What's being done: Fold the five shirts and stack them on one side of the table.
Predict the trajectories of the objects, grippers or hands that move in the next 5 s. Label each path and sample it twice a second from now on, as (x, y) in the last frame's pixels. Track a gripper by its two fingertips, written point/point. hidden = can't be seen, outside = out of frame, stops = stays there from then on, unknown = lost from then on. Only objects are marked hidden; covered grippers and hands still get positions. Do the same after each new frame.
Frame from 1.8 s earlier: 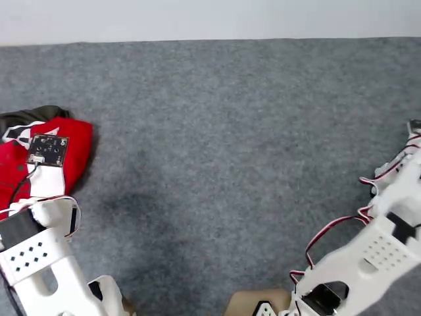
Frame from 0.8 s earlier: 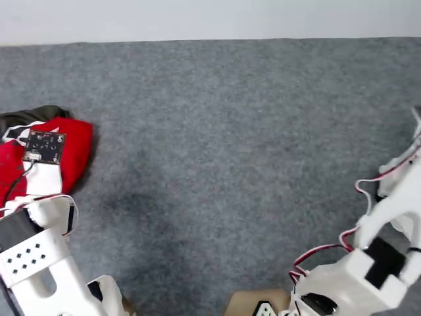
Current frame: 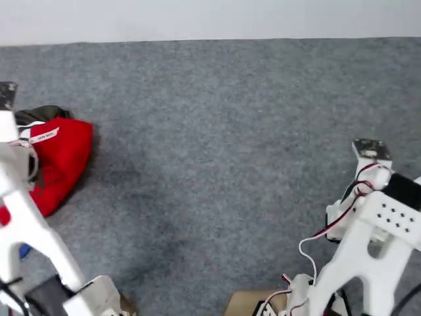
red T-shirt: (41, 171) (41, 171) (87, 150) (134, 130) (160, 127) (156, 150) (152, 174) (150, 183) stops
left gripper: (23, 181)/(42, 179) (14, 172)/(42, 167) (59, 139)/(78, 134) (103, 105)/(114, 101) (117, 95)/(126, 92) (87, 120)/(101, 117) (57, 146)/(76, 143) (40, 165)/(59, 161) (35, 170)/(54, 168) (35, 171)/(53, 170) (36, 173)/(54, 172)
right gripper: (334, 230)/(341, 233) (333, 233)/(339, 236) (333, 233)/(339, 236) (333, 233)/(339, 236) (322, 230)/(329, 232) (294, 223)/(302, 222) (266, 215)/(275, 212) (232, 218)/(245, 210) (204, 226)/(221, 210) (190, 227)/(208, 205) (184, 218)/(198, 201)

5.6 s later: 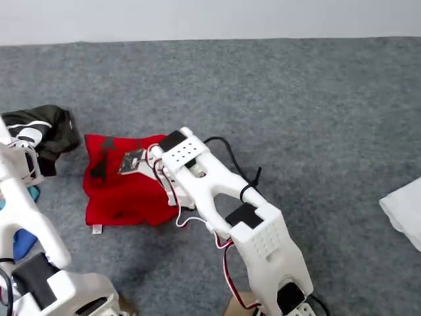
red T-shirt: (146, 179) (153, 171) (159, 163) (189, 150) (227, 154) stops
left gripper: (36, 173)/(55, 172) (48, 167)/(71, 166) (61, 162)/(86, 160) (93, 165)/(119, 170) (148, 179)/(166, 196) (163, 200)/(184, 219) (170, 204)/(189, 223) (172, 197)/(183, 208) (170, 197)/(178, 205) (166, 200)/(177, 211) (163, 203)/(176, 216)
right gripper: (179, 204)/(185, 199) (204, 173)/(210, 169) (229, 142)/(235, 138) (280, 121)/(285, 118) (332, 124)/(337, 122) (333, 127)/(338, 124) stops

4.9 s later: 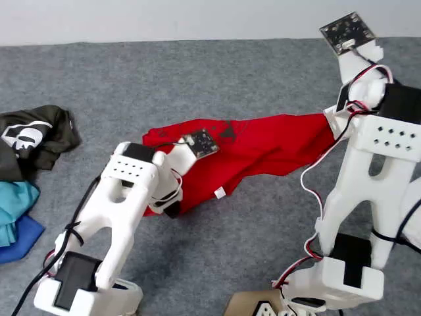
left gripper: (162, 203)/(175, 216) (166, 203)/(179, 216) (171, 203)/(183, 216) (176, 194)/(183, 199) (175, 179)/(181, 184) (175, 176)/(181, 180) (162, 173)/(168, 178) (158, 180)/(165, 186) (159, 192)/(167, 202) (165, 204)/(174, 218) (168, 204)/(174, 211)
right gripper: (332, 128)/(337, 125) (332, 128)/(337, 125) (332, 128)/(337, 125) (332, 127)/(337, 124) (332, 127)/(337, 124) (332, 128)/(337, 125) (332, 127)/(338, 124) (329, 128)/(334, 126) (323, 132)/(329, 129) stops

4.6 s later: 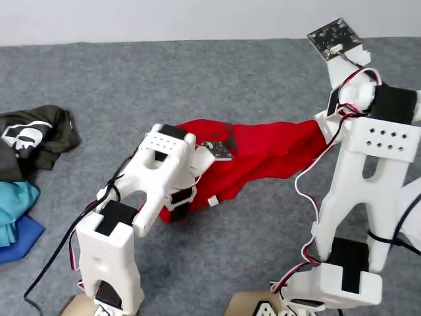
red T-shirt: (224, 162) (224, 161) (228, 158) (216, 137) (240, 110) (260, 122) (269, 147) (268, 150) (262, 150) (244, 142) (237, 137)
left gripper: (166, 207)/(176, 221) (168, 203)/(174, 208) (152, 153)/(157, 158) (105, 76)/(112, 82) (80, 39)/(86, 54) (64, 53)/(70, 73) (58, 87)/(65, 105) (59, 100)/(68, 112) (74, 111)/(82, 118) (110, 97)/(115, 104) (125, 78)/(129, 84)
right gripper: (323, 132)/(328, 129) (323, 132)/(328, 129) (328, 114)/(333, 111) (342, 74)/(349, 71) outside outside outside outside (408, 21)/(415, 17) (357, 29)/(364, 26) (331, 39)/(337, 37)

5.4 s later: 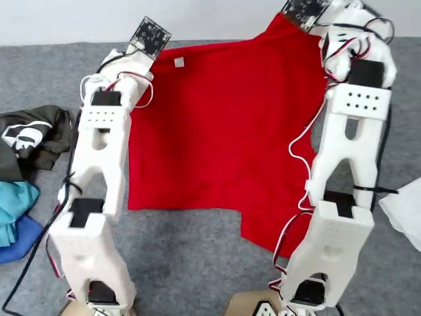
red T-shirt: (234, 132) (236, 144) (239, 157) (242, 170) (243, 175) (243, 178) (241, 180) stops
left gripper: (133, 63)/(138, 68) (136, 84)/(141, 89) (139, 105)/(144, 110) (142, 126)/(147, 131) (144, 150)/(149, 155) (142, 166)/(148, 170) (136, 171)/(142, 176) (134, 177)/(140, 181) (134, 190)/(142, 197) (124, 185)/(134, 196) (96, 157)/(112, 169)
right gripper: (325, 41)/(330, 38) (324, 65)/(329, 62) (322, 89)/(328, 86) (321, 113)/(326, 111) (313, 150)/(319, 147) (309, 184)/(314, 181) (311, 202)/(316, 199) (309, 213)/(314, 211) (307, 219)/(312, 216) (304, 219)/(317, 214) (294, 210)/(311, 203)

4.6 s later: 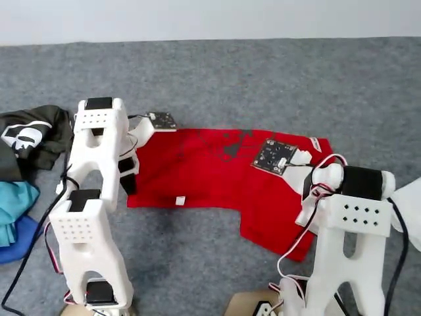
left gripper: (121, 183)/(132, 194) (89, 150)/(107, 163) (43, 137)/(63, 140) (41, 137)/(61, 140) (29, 144)/(49, 147) (17, 152)/(37, 155) (5, 159)/(25, 163) (6, 160)/(25, 164) (6, 160)/(26, 164) (7, 160)/(27, 164) (11, 154)/(31, 158)
right gripper: (304, 219)/(318, 213) (292, 208)/(309, 200) (241, 192)/(259, 183) (229, 196)/(249, 188) (197, 198)/(215, 187) (166, 200)/(182, 185) (134, 201)/(149, 183) (132, 203)/(146, 185) (129, 205)/(144, 187) (129, 206)/(143, 187) (134, 200)/(148, 182)

